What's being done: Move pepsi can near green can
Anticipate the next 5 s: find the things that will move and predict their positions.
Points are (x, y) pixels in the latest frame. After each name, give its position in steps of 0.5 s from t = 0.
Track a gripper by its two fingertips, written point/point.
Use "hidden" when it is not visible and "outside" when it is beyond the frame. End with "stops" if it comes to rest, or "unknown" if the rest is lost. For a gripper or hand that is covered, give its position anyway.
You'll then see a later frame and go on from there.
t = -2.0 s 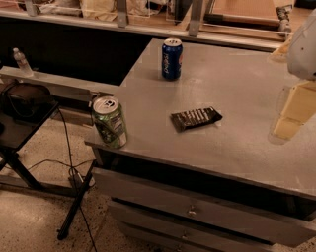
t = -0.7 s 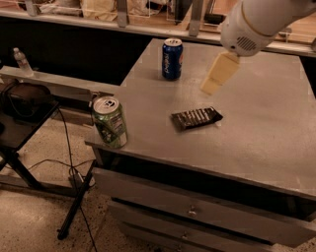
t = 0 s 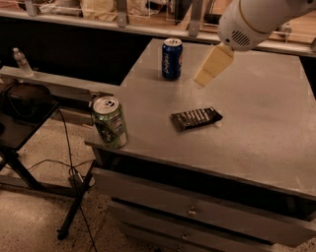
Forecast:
blue pepsi can: (172, 60) (172, 60) (172, 60) (172, 60) (172, 60) (172, 60) (172, 60) (172, 60) (171, 59) (171, 59) (164, 59)
robot gripper with yellow fingers: (197, 85)/(221, 26) (200, 83)/(225, 24) (195, 72)/(226, 22) (184, 61)/(221, 21) (170, 57)/(207, 23) (158, 56)/(193, 25) (148, 57)/(182, 25) (145, 61)/(174, 31) (144, 62)/(172, 34) (145, 62)/(173, 35) (148, 55)/(160, 42)

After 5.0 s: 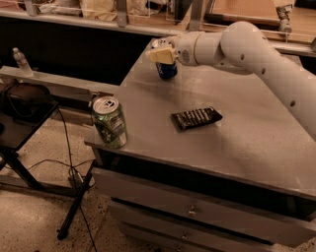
blue pepsi can: (164, 59) (166, 58) (177, 54) (186, 51) (184, 55) (179, 62) (170, 73) (179, 80) (193, 90) (192, 102) (185, 115)
robot gripper with yellow fingers: (148, 55)/(160, 42) (152, 52)/(164, 40) (165, 46)/(176, 35) (176, 42)/(187, 32) (174, 47)/(187, 34) (170, 54)/(183, 40) (160, 66)/(173, 49) (171, 73)/(185, 55) (185, 85)/(197, 64) (183, 100)/(196, 76) (176, 115)/(188, 87)

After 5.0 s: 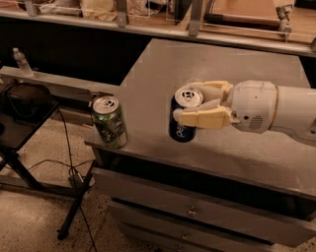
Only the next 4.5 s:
blue pepsi can: (185, 115) (174, 121) (164, 124) (158, 124) (154, 122) (151, 122) stops
robot gripper with yellow fingers: (176, 115)/(188, 87) (163, 123)/(173, 94) (153, 125)/(163, 97) (146, 124)/(156, 97) (142, 121)/(153, 95) (140, 124)/(156, 91) (139, 127)/(159, 88) (150, 132)/(176, 72) (173, 109)/(199, 44) (196, 85)/(222, 15)

